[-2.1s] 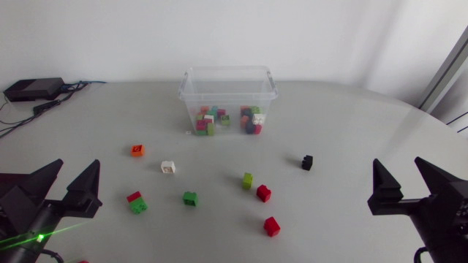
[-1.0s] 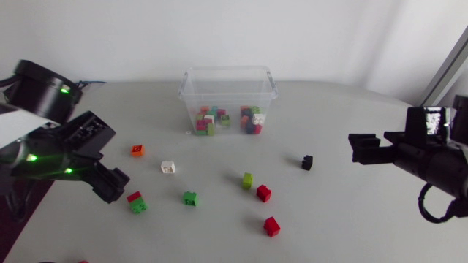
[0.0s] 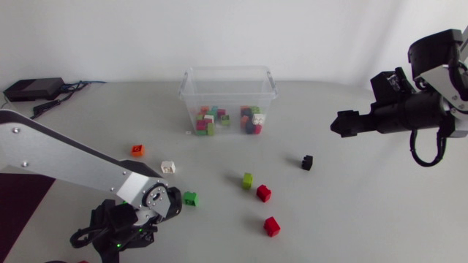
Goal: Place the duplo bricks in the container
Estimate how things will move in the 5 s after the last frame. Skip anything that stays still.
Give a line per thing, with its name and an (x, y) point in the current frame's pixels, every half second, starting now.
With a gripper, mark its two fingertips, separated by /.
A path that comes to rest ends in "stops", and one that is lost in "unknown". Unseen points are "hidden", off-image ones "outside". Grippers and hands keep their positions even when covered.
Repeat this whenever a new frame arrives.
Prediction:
red duplo brick: (83, 262) hidden hidden hidden hidden hidden hidden hidden hidden (236, 129) (236, 129)
black duplo brick: (307, 162) (307, 162) (307, 162) (307, 162) (307, 162) (307, 163) (304, 166) (297, 145) (286, 108) (276, 81) (267, 68)
robot's left gripper: (89, 240)/outside outside (128, 214)/(131, 226) (177, 147)/(184, 156) (191, 93)/(200, 98) (198, 67)/(208, 69) (207, 59)/(217, 61) (203, 67)/(218, 71) (171, 67)/(198, 75) (156, 128)/(174, 147) (165, 160)/(165, 184)
robot's right gripper: (327, 132)/(358, 128) (325, 128)/(355, 123) (305, 142)/(331, 137) (308, 161)/(322, 147) (308, 169)/(315, 153) (305, 172)/(307, 163) (304, 174)/(306, 168) (305, 174)/(307, 166) (297, 124)/(301, 116) (273, 85)/(279, 79) (264, 76)/(271, 71)

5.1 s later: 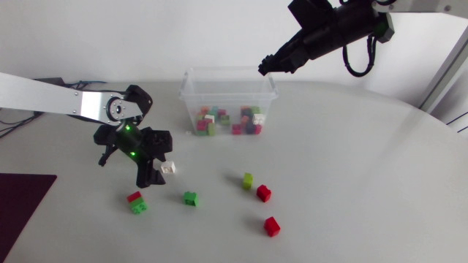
black duplo brick: (265, 66) (259, 64) (253, 60) (247, 79) (241, 113) (239, 126) stops
white duplo brick: (168, 167) (168, 167) (169, 163) (177, 131) (191, 83) (199, 73) (205, 88) (211, 103) stops
robot's left gripper: (165, 164)/(164, 188) (170, 161)/(167, 182) (169, 171)/(169, 176) (176, 134)/(177, 140) (188, 65)/(193, 69) (199, 67)/(205, 69) (203, 59)/(209, 61) (198, 65)/(215, 71) (177, 55)/(202, 73) (171, 119)/(184, 147) (179, 166)/(179, 199)
robot's right gripper: (263, 73)/(269, 68) (257, 74)/(263, 68) (249, 72)/(255, 68) (246, 70)/(253, 66) (236, 84)/(254, 76) (256, 91)/(279, 80) (265, 158)/(287, 142) (263, 197)/(284, 175) (254, 202)/(272, 182) (258, 202)/(269, 190) (265, 195)/(270, 190)

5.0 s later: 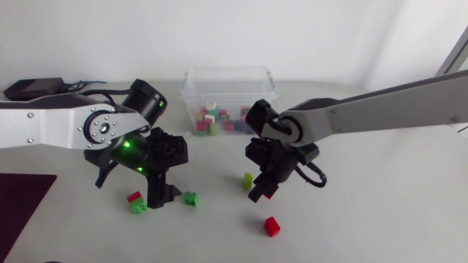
red duplo brick: (269, 192) (275, 150) (276, 112) (270, 93) (261, 83) (248, 90) (233, 108) (224, 119) stops
green duplo brick: (190, 199) (190, 199) (190, 199) (191, 183) (192, 158) (196, 126) (202, 91) (210, 92) (213, 113) stops
robot's left gripper: (179, 166)/(179, 199) (189, 184)/(183, 216) (193, 194)/(187, 220) (188, 199)/(187, 206) (192, 161)/(192, 169) (196, 118)/(198, 124) (204, 73)/(209, 77) (204, 65)/(211, 69) (174, 56)/(196, 69) (143, 90)/(162, 112) (135, 135)/(148, 160)
robot's right gripper: (265, 195)/(270, 190) (271, 156)/(277, 151) (275, 106)/(282, 102) (263, 90)/(270, 86) (252, 82)/(258, 80) (246, 78)/(255, 76) (249, 84)/(273, 76) (249, 157)/(270, 140) (247, 193)/(260, 169) (243, 198)/(252, 173) (244, 194)/(249, 179)

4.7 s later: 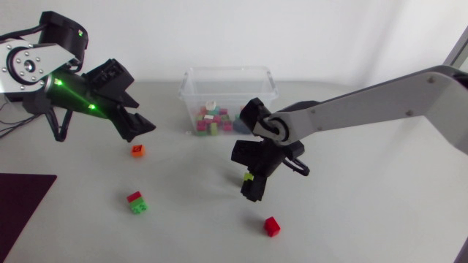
lime duplo brick: (247, 180) (247, 175) (250, 163) (255, 139) (254, 115) (252, 102) (249, 90) (244, 103) (239, 124) (238, 128) (238, 128)
red and green duplo stack: (137, 202) (137, 202) (137, 202) (137, 202) (141, 190) (153, 159) (165, 128) (182, 98) (201, 69) (210, 66) (207, 105)
robot's left gripper: (140, 109)/(156, 132) (129, 153)/(139, 181) (125, 183)/(137, 209) (129, 193)/(140, 218) (135, 201)/(141, 213) (140, 172)/(147, 184) (162, 133)/(170, 143) (178, 78)/(189, 85) (199, 70)/(210, 75) (205, 71)/(216, 75) (194, 63)/(213, 69)
robot's right gripper: (245, 200)/(252, 177) (246, 192)/(248, 183) (247, 172)/(251, 163) (256, 157)/(261, 146) (245, 104)/(252, 96) (246, 89)/(254, 84) (244, 81)/(253, 78) (243, 78)/(266, 69) (264, 137)/(288, 121) (270, 210)/(290, 181) (270, 240)/(287, 211)

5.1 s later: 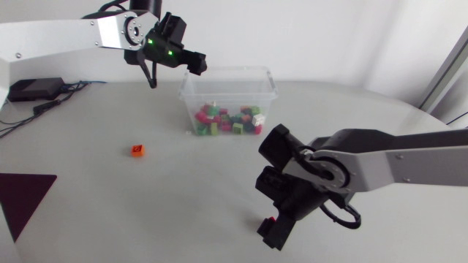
red duplo brick: (271, 226) hidden hidden (270, 193) (268, 158) (265, 135) (259, 103) (259, 87) (253, 77) (247, 113) (246, 123)
orange duplo brick: (137, 150) (137, 150) (137, 150) (137, 150) (137, 150) (138, 150) (141, 147) (149, 130) (174, 112) (192, 77) (203, 58)
robot's left gripper: (186, 64)/(207, 71) (136, 88)/(161, 94) (122, 104)/(142, 118) (133, 130)/(137, 151) (133, 143)/(133, 162) (138, 145)/(137, 161) (141, 152)/(140, 158) (147, 131)/(146, 138) (172, 114)/(173, 122) (191, 78)/(196, 85) (201, 59)/(208, 64)
robot's right gripper: (266, 240)/(284, 212) (266, 236)/(280, 216) (274, 233)/(279, 226) (269, 205)/(274, 198) (265, 172)/(270, 165) (264, 146)/(270, 141) (255, 111)/(261, 107) (257, 91)/(263, 89) (250, 79)/(256, 77) (239, 76)/(261, 69) (271, 66)/(300, 57)

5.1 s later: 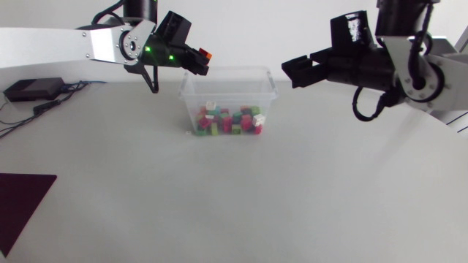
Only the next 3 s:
orange duplo brick: (205, 56) (196, 88) (233, 110) stops
robot's left gripper: (201, 59)/(208, 64) (189, 54)/(208, 63) (139, 27)/(172, 38) (81, 33)/(124, 43) (35, 66)/(82, 72) (23, 94)/(70, 98) (37, 130)/(79, 133)
robot's right gripper: (279, 70)/(309, 61) (315, 82)/(350, 72) (357, 78)/(405, 68) (379, 108)/(432, 97) (398, 130)/(454, 121) (398, 146)/(453, 139) (380, 156)/(429, 151)

